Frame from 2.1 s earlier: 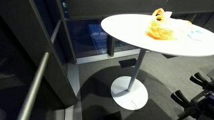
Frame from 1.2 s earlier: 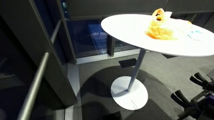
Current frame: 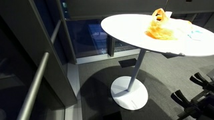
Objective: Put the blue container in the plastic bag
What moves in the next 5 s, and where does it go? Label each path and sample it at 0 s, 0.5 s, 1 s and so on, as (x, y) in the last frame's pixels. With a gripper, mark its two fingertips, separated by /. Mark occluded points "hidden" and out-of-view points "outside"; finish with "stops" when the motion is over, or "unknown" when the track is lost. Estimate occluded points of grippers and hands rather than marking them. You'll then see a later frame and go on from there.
gripper: outside/(189, 2) (199, 0)/(183, 4) (200, 1)/(183, 5) (208, 9)/(188, 14) (207, 22)/(188, 25) (211, 26)/(192, 29) (207, 29)/(189, 30) (206, 23)/(188, 23) (209, 22)/(190, 21) (210, 26)/(192, 26) outside/(197, 26)

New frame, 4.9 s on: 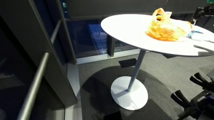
small container with blue lid: (196, 35) (196, 35) (196, 35) (197, 36) (198, 36) (197, 25) (197, 10) (191, 6) (185, 14) (181, 18) (178, 19)
gripper: outside/(196, 25) (213, 28)/(194, 28) (208, 31)/(190, 31) (208, 33)/(190, 33) (205, 35)/(193, 35) (203, 25)/(191, 24) (204, 8)/(192, 7) (197, 6)/(185, 5) (190, 13)/(178, 13) (187, 17)/(174, 18) (183, 19)/(171, 19)

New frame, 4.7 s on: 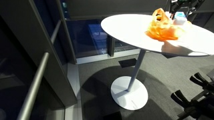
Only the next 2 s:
small container with blue lid: (180, 19) (177, 19) (174, 20) (174, 23) (174, 25)
gripper: (185, 18)/(173, 19) (182, 19)/(170, 20) (178, 20)/(167, 21) (183, 19)/(165, 20) (191, 11)/(173, 13)

